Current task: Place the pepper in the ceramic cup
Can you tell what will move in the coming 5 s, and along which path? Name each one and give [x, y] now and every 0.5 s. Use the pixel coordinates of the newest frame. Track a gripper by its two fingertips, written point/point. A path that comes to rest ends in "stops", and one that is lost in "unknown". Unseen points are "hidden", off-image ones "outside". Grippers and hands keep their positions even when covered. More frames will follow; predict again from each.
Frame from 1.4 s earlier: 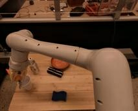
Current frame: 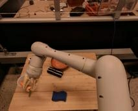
orange pepper: [26, 87] [26, 86] [26, 85] [26, 85] [26, 85] [24, 85] [22, 84] [21, 85] [22, 86] stops
robot's right gripper: [30, 89]/[29, 89] [29, 89]/[28, 88] [29, 88]/[28, 87] [30, 86]/[28, 86] [29, 86]/[28, 86] [28, 86]/[27, 86] [23, 85]/[21, 85] [23, 86]/[22, 86] stops

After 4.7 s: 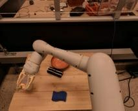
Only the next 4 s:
orange pepper: [22, 86] [23, 86] [23, 84] [23, 83] stops
robot's right gripper: [23, 87]/[22, 86] [23, 87]/[22, 86] [24, 85]/[23, 85] [23, 83]/[22, 82] [22, 82]/[21, 81] [22, 82]/[21, 81] [23, 83]/[21, 80] [27, 86]/[17, 76] [29, 87]/[18, 74]

